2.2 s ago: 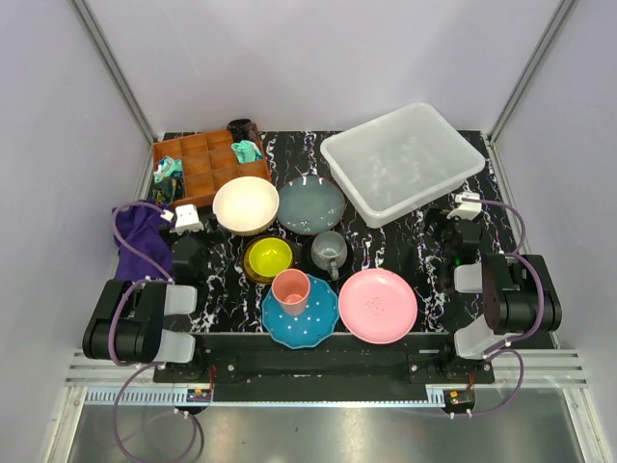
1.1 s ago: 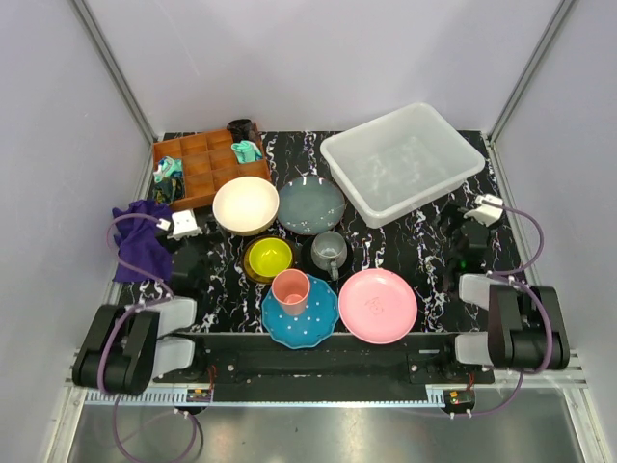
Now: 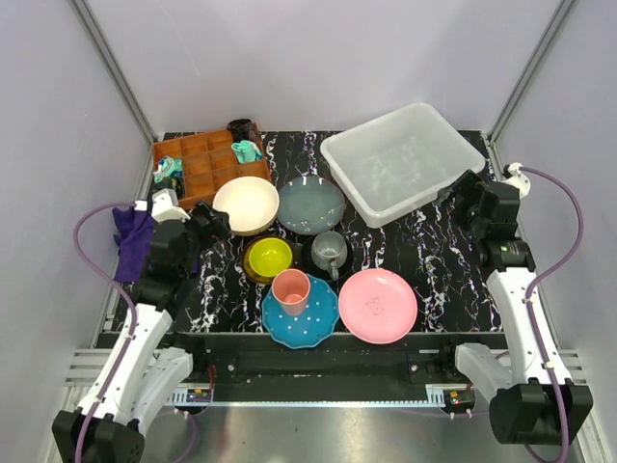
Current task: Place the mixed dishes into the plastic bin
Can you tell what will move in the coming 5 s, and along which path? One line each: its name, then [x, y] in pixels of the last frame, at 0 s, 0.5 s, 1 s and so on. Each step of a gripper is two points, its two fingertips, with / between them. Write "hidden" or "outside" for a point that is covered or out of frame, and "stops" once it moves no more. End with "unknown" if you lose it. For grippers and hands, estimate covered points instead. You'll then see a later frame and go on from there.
cream bowl: [246, 205] [246, 205] [246, 205] [246, 205] [246, 205] [247, 204] [247, 204] [248, 204] [247, 206] [237, 214] [224, 224]
robot's left gripper: [197, 227]/[226, 214] [203, 236]/[230, 221] [207, 243]/[234, 227] [211, 244]/[239, 229] [211, 247]/[238, 231] [215, 244]/[240, 229] [216, 229]/[239, 213] [213, 224]/[232, 211] [219, 227]/[224, 222] [215, 228]/[216, 227] [193, 245]/[194, 244]
robot's right gripper: [440, 192]/[467, 212] [436, 194]/[459, 216] [425, 195]/[448, 216] [402, 191]/[429, 206] [376, 201]/[405, 212] [379, 205]/[408, 215] [379, 211]/[408, 221] stops

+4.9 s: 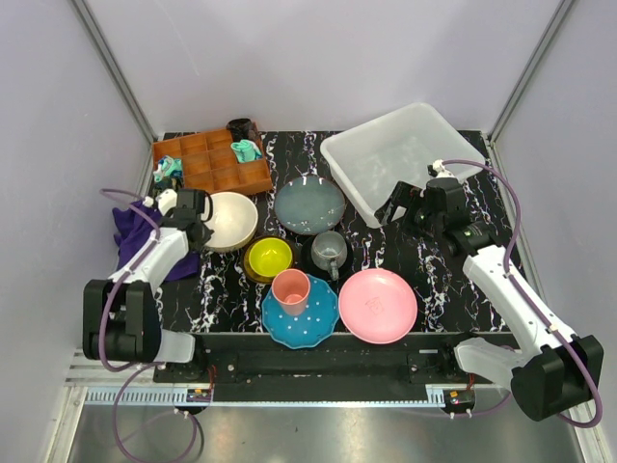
cream bowl: [227, 222] [215, 229] stops
robot's left gripper: [197, 241]/[198, 240] [184, 254]/[189, 248] [174, 256]/[191, 239] [176, 243]/[196, 225] [219, 216]/[245, 207] [252, 197]/[276, 191] [250, 198]/[271, 191] [260, 205]/[280, 200] [271, 211]/[287, 206] [274, 210]/[288, 205] [278, 208]/[291, 204]
robot's right gripper: [377, 214]/[405, 224] [376, 215]/[403, 225] [376, 215]/[404, 225] [373, 217]/[402, 225] [348, 210]/[379, 213] [343, 205]/[374, 208] [342, 208]/[373, 210] [340, 209]/[370, 210] stops

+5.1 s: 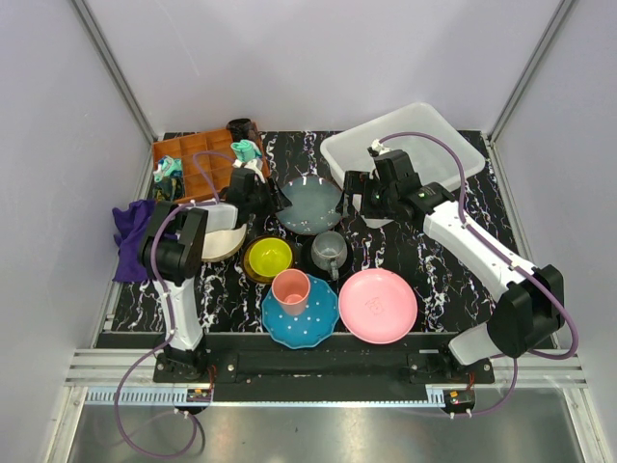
dark teal plate: [310, 205] [311, 205] [311, 205] [309, 205] [302, 204] [293, 204] [287, 202] [284, 195] [274, 181] [265, 169] [271, 167]
robot's left gripper: [278, 208]/[291, 204] [280, 208]/[286, 205] [281, 207]/[285, 206] [279, 206]/[282, 205] [271, 201]/[272, 200] [263, 197]/[264, 197] [255, 194]/[256, 193] [253, 189]/[254, 189] [241, 179]/[242, 178] [232, 170]/[232, 169] [234, 166]/[234, 166]
robot's right gripper: [338, 210]/[368, 212] [337, 209]/[367, 210] [337, 210]/[367, 211] [337, 210]/[367, 211] [336, 211]/[366, 212] [337, 213]/[367, 214] [338, 216]/[367, 217] [337, 215]/[367, 216] [335, 215]/[363, 217] [327, 197]/[348, 203] [311, 189]/[326, 198]

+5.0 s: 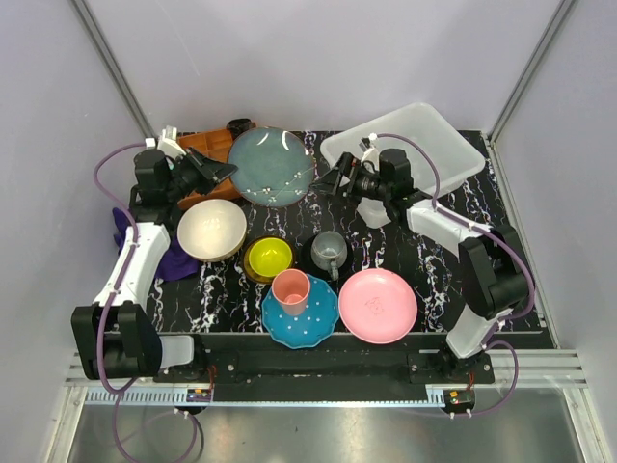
dark teal plate: [271, 167] [272, 168] [273, 171] [274, 172] [275, 174] [284, 174] [320, 167] [363, 160] [379, 161] [381, 163] [358, 168]
translucent plastic bin: [402, 164] [402, 164] [402, 164] [402, 164] [402, 164] [402, 164] [402, 164] [402, 164] [402, 164] [398, 165] [384, 168]
robot's left gripper: [234, 166]/[235, 166] [236, 170]/[236, 170] [236, 169]/[236, 169] [237, 172]/[238, 171] [236, 171]/[241, 163] [234, 175]/[243, 162] [234, 178]/[245, 163] [235, 181]/[247, 167] [237, 183]/[248, 170] [239, 187]/[249, 173] [239, 190]/[250, 176]
robot's right gripper: [311, 188]/[325, 196] [304, 175]/[315, 184] [302, 172]/[306, 175] [305, 174]/[305, 174] [306, 175]/[306, 175] [310, 177]/[310, 177] [360, 165]/[360, 165] [393, 166]/[393, 166] [417, 161]/[417, 161] [410, 171]/[410, 171] [373, 172]/[373, 172]

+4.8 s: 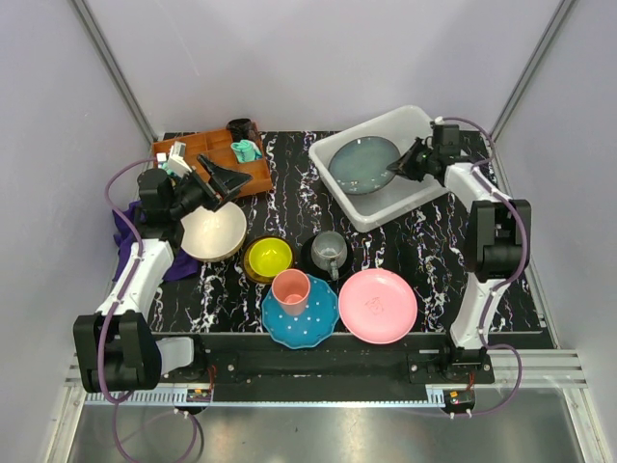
dark teal plate: [364, 165] [348, 173] [333, 181] [335, 183] [336, 186] [336, 188] stops
translucent plastic bin: [390, 168] [372, 169] [354, 171] stops
robot's left gripper: [239, 189]/[250, 175] [239, 191]/[250, 177] [238, 191]/[248, 177] [237, 192]/[248, 178] [238, 194]/[248, 180] [238, 196]/[248, 181] [238, 197]/[248, 182] [238, 197]/[248, 182] [239, 199]/[249, 184] [239, 200]/[249, 185] [239, 204]/[248, 189]
robot's right gripper: [389, 169]/[389, 169] [361, 176]/[361, 176] [358, 182]/[358, 182] [356, 179]/[362, 184] [352, 177]/[365, 187] [350, 182]/[366, 193] [355, 176]/[375, 187] [364, 157]/[386, 167] [366, 162]/[389, 168] [358, 167]/[382, 170] [361, 171]/[386, 174]

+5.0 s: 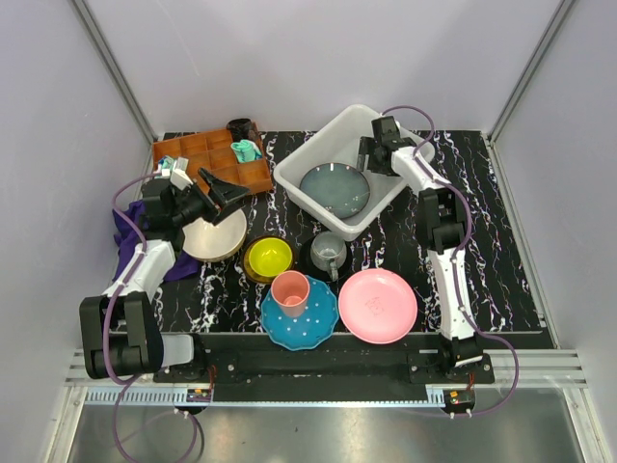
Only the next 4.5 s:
robot's left gripper: [239, 204]/[248, 189] [238, 206]/[247, 191] [235, 217]/[247, 204] [232, 231]/[246, 218] [231, 237]/[246, 225] [230, 241]/[246, 228] stops
robot's right gripper: [361, 171]/[386, 174] [362, 152]/[389, 156] [371, 175]/[400, 182] [387, 236]/[412, 245] [371, 257]/[393, 264] [320, 271]/[345, 270] [300, 281]/[324, 276] [301, 284]/[320, 279] [304, 283]/[314, 281] [309, 282]/[309, 282]

